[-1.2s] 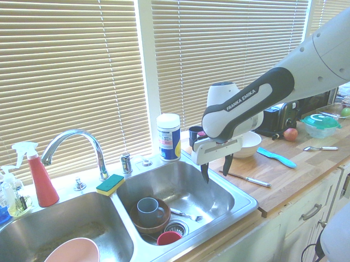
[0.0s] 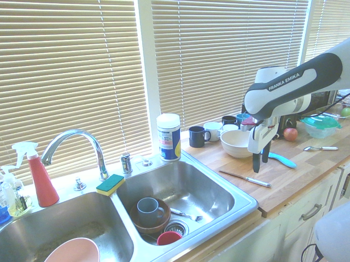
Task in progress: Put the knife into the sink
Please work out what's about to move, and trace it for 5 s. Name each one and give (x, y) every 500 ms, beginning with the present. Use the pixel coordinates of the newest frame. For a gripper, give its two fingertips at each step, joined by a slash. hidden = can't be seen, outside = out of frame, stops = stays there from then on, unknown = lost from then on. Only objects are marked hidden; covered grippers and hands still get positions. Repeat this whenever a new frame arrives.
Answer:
silver-handled knife: (246, 179) (246, 179) (246, 179) (246, 179) (246, 179) (245, 179) (237, 164) (217, 146) (199, 154) (187, 179) (178, 202)
robot gripper: (256, 172)/(265, 162) (258, 182)/(267, 171) (258, 190)/(267, 180) (259, 191)/(266, 182) (259, 190)/(264, 184) (259, 189)/(263, 185) (252, 174)/(255, 171) (229, 157)/(233, 155) (209, 166)/(214, 164) (197, 191)/(201, 189) (187, 214)/(191, 212)

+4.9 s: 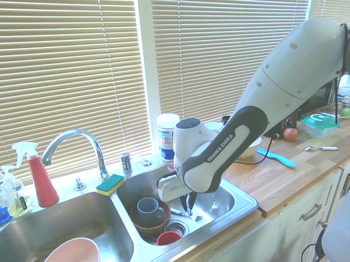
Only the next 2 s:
silver-handled knife: (177, 200) (181, 211) (180, 215) (178, 219) (178, 222)
robot gripper: (186, 212)/(190, 210) (188, 222)/(192, 221) (187, 227)/(191, 226) (185, 229)/(190, 227) (184, 229)/(191, 227)

